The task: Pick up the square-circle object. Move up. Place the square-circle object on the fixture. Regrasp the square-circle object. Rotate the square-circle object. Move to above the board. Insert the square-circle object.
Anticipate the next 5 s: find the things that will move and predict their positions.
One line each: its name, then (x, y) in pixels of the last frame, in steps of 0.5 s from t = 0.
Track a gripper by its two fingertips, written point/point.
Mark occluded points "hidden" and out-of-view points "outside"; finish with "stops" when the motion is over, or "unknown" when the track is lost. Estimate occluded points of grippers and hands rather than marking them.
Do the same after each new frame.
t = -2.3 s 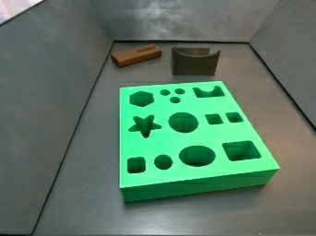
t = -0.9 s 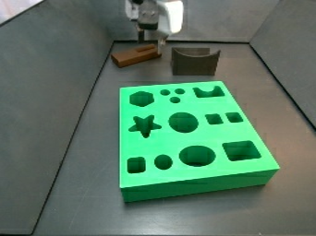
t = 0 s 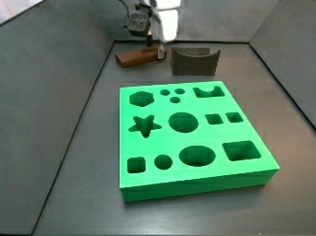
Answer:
brown two-pronged square-circle peg: (140, 56) (141, 57) (142, 55) (142, 49) (141, 41) (141, 32) (139, 13) (137, 1) (146, 0) (173, 0) (196, 1)
gripper: (161, 57)/(151, 48) (157, 61)/(147, 51) (155, 58)/(150, 53) (157, 55)/(152, 51) (155, 48)/(151, 44) (156, 34)/(151, 30) (156, 13)/(151, 10) outside outside outside outside

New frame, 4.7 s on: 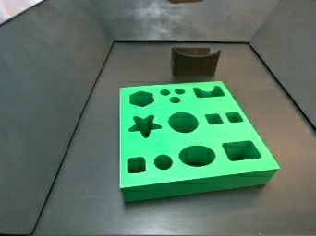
brown two-pronged square-circle peg: (185, 0) (200, 1) (200, 1) (200, 8) (199, 36) (198, 48) stops
gripper: outside (204, 1)/(188, 2) (206, 3)/(191, 3) (203, 21)/(189, 21) (200, 47)/(188, 46) (201, 59)/(188, 58) (209, 56)/(182, 55) (214, 35)/(184, 34) (209, 26)/(178, 24) (192, 26)/(161, 23) (174, 33)/(143, 29)

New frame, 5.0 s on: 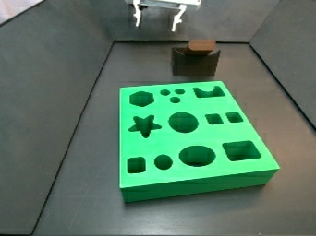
brown two-pronged square-circle peg: (198, 50) (198, 50) (198, 50) (198, 50) (198, 50) (198, 50) (198, 50) (198, 50) (198, 50) (189, 36) (181, 21)
gripper: (174, 33)/(143, 29) (169, 51)/(139, 42) (165, 57)/(143, 42) (162, 58)/(149, 38) (159, 59)/(155, 35) (160, 58)/(160, 33) (172, 58)/(172, 33) (184, 59)/(183, 34) (194, 59)/(193, 34) (200, 46)/(199, 31) (189, 27)/(189, 16)

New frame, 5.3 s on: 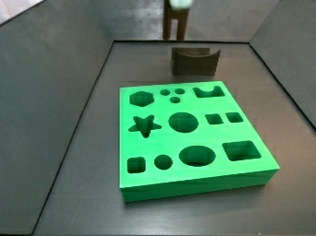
brown two-pronged square-circle peg: (176, 12) (162, 9) (148, 5) (140, 4) (140, 5) (139, 6) (139, 6) (138, 7) (139, 22) (139, 39) (140, 43)
gripper: (177, 12)/(177, 0) outside outside outside outside outside outside outside (147, 3)/(132, 2) (148, 31)/(134, 30) (149, 32)/(134, 32)

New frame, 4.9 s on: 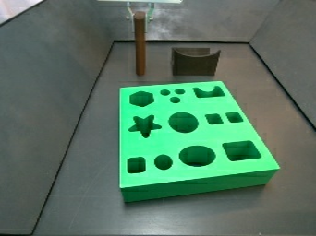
brown two-pronged square-circle peg: (140, 43) (140, 43) (139, 43) (139, 43) (139, 43) (139, 43) (139, 43) (139, 43) (139, 43) (140, 43) (138, 31)
gripper: (149, 32)/(134, 32) (149, 32)/(134, 32) (158, 24)/(126, 24) (157, 2)/(122, 1) (155, 6)/(125, 2) (152, 7)/(128, 1) (147, 8)/(133, 0) (141, 8)/outside (138, 17)/(140, 7) (139, 39)/(141, 28) (139, 26)/(140, 21)

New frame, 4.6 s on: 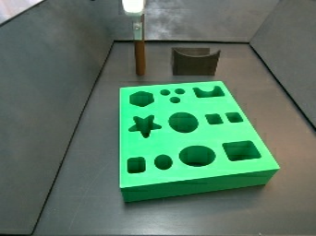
brown two-pronged square-circle peg: (140, 43) (137, 28) (134, 10) hidden hidden hidden (142, 2) (145, 3) (150, 4) (155, 5) (163, 35)
gripper: (140, 38)/(141, 31) (138, 21)/(139, 17) outside outside outside outside outside outside outside outside (188, 14)/(155, 14)

